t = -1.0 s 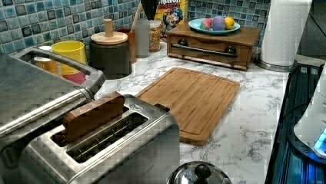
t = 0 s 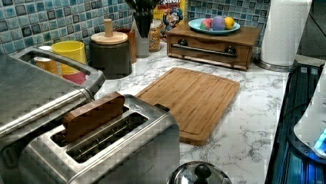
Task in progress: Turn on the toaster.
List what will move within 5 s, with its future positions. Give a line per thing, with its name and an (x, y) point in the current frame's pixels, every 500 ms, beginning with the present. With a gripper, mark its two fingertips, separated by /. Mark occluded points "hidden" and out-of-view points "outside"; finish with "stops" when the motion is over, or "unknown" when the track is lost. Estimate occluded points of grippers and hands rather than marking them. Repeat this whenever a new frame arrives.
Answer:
brown toast slice: (95, 120) (95, 120) (95, 120) (95, 120) (95, 120) (95, 123) (95, 126) (95, 129) (96, 133) (96, 135) (96, 137)
black robot gripper: (143, 37)/(146, 37) (155, 68)/(159, 67) (169, 87)/(173, 86) (170, 88)/(174, 87) (170, 89)/(174, 88) (169, 95)/(173, 94) (167, 106)/(171, 104) (164, 116)/(169, 115) (162, 121)/(166, 119) (162, 123)/(166, 122) (161, 126)/(165, 124)

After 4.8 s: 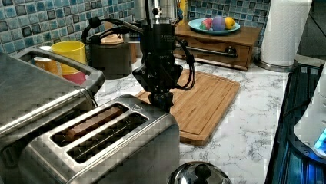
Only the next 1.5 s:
black robot gripper: (161, 124)/(166, 122) (161, 128)/(165, 127) (160, 131)/(164, 129) (160, 131)/(164, 129)

